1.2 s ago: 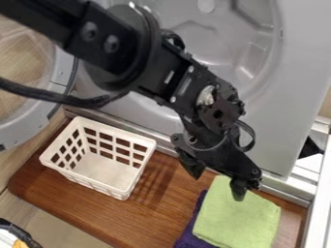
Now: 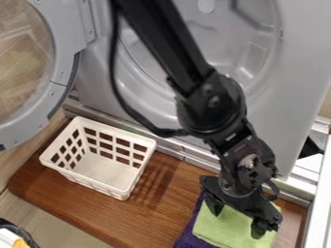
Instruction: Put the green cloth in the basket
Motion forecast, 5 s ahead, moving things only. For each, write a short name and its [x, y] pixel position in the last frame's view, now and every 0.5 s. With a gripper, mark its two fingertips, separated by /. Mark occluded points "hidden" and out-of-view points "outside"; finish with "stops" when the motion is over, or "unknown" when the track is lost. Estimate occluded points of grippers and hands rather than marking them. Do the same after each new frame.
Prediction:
green cloth: [238, 218] [238, 218] [238, 218] [222, 205] [194, 183] [167, 162] [141, 152] [115, 161] [112, 164] [115, 166] [117, 168]
black robot gripper: [216, 215]/[255, 238] [222, 221]/[248, 236] [228, 227]/[240, 235] [213, 213]/[221, 217] [185, 186]/[192, 190] [156, 160]/[164, 162] [130, 147]/[138, 149] [106, 157]/[114, 158] [99, 161]/[115, 161] [97, 163]/[123, 161] [95, 166]/[131, 162]

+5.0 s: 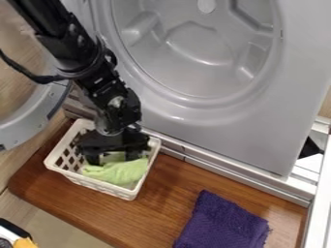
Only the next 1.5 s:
black robot gripper: [95, 166]/[131, 162] [94, 152]/[134, 148] [94, 142]/[136, 139] [93, 138]/[135, 137]

